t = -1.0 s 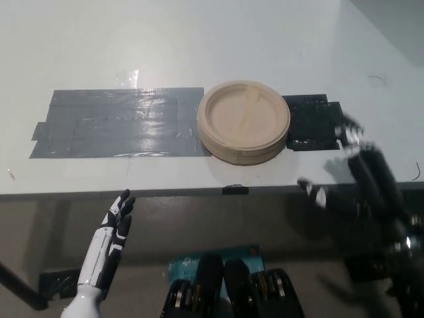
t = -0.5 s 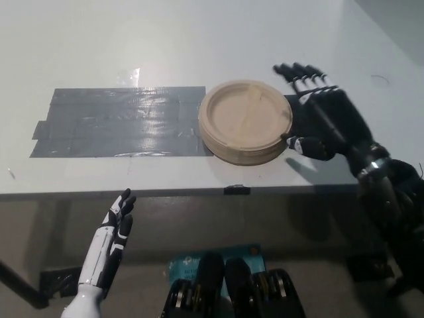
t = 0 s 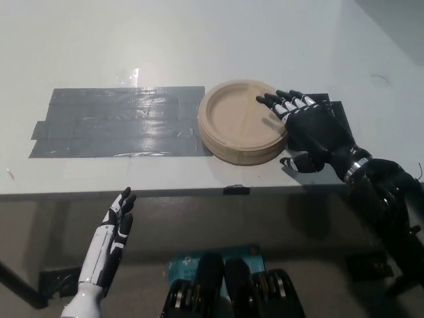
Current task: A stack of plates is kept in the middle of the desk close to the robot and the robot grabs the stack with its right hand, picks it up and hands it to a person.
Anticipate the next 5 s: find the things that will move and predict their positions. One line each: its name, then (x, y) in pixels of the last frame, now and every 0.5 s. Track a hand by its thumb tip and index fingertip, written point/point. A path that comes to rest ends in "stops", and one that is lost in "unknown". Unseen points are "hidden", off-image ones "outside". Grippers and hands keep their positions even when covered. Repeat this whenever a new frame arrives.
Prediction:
stack of beige plates: (244, 122) (244, 122) (244, 122) (243, 120) (241, 112) (243, 102) (243, 94) (237, 94) (234, 101) (231, 90) (229, 62)
right robot hand: (281, 161)/(256, 98) (284, 172)/(256, 110) (271, 169)/(247, 119) (261, 163)/(240, 123) (252, 151)/(237, 116) (247, 139)/(235, 104) (240, 131)/(231, 96) (234, 132)/(225, 98) (232, 139)/(222, 105) (227, 128)/(218, 94) (225, 100)/(213, 57)
human hand: outside outside outside outside outside outside outside outside (247, 40)/(221, 68) (237, 49)/(213, 57) (231, 29)/(209, 30)

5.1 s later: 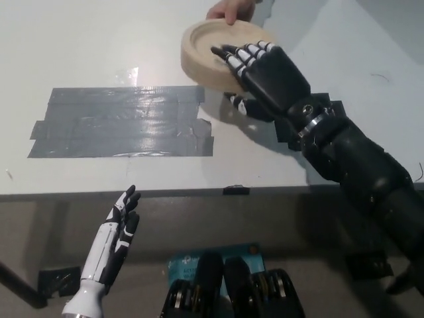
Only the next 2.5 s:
stack of beige plates: (229, 56) (231, 0) hidden hidden hidden hidden
left robot hand: (136, 215)/(133, 185) (134, 213)/(133, 186) (136, 215)/(133, 188) (134, 218)/(132, 191) (132, 225)/(131, 199) (138, 243)/(131, 216)
right robot hand: (225, 94)/(211, 48) (220, 134)/(207, 66) (247, 194)/(250, 119) (278, 288)/(303, 202) (279, 282)/(313, 209) (280, 293)/(311, 219)

